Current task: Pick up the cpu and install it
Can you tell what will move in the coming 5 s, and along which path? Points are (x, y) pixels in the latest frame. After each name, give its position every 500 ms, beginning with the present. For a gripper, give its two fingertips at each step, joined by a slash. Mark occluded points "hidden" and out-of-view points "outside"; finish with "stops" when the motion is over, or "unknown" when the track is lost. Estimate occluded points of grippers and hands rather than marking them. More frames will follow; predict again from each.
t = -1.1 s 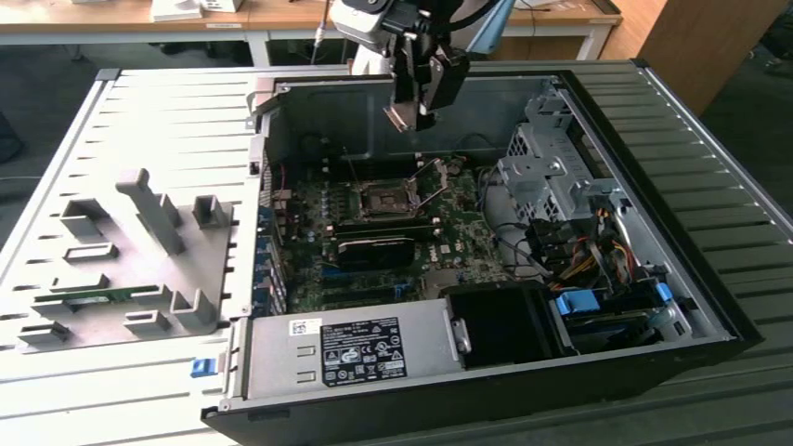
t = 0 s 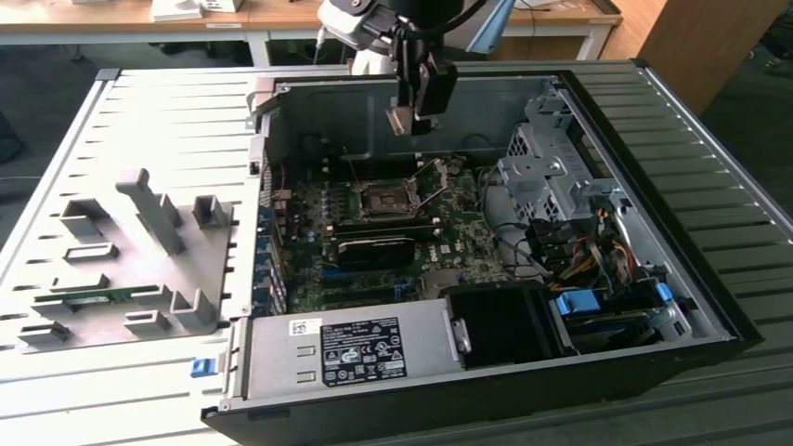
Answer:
silver square CPU: (406, 119) (406, 119) (406, 120) (405, 120) (404, 124) (404, 131) (403, 136) (401, 141) (399, 146) (397, 150) (395, 154)
gripper: (421, 141)/(410, 116) (419, 144)/(411, 118) (416, 142)/(408, 117) (413, 141)/(405, 117) (412, 147)/(404, 123) (411, 152)/(404, 128) (411, 158)/(404, 134) (409, 163)/(402, 139) (404, 167)/(397, 143) (402, 171)/(396, 148) (400, 175)/(394, 152)

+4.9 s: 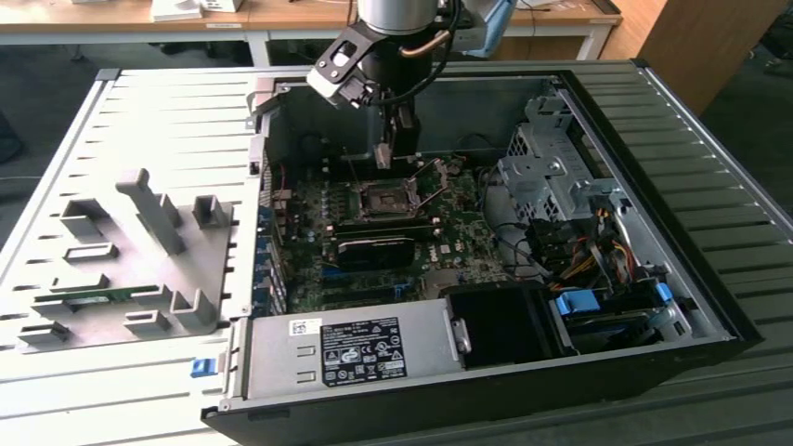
silver square CPU: (395, 154) (393, 157) (393, 161) (392, 165) (392, 169) (392, 174) (391, 178) stops
gripper: (401, 175)/(394, 152) (399, 178)/(393, 154) (399, 183)/(392, 159) (398, 187)/(392, 164) (398, 192)/(392, 169) (398, 197)/(392, 173) (397, 200)/(392, 177) stops

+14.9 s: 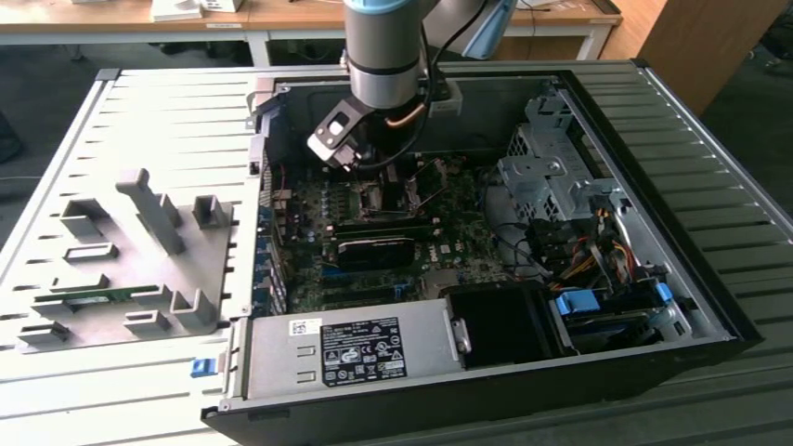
gripper: (393, 216)/(388, 191) (392, 210)/(389, 194) (391, 203)/(390, 199) (391, 199)/(391, 199) stops

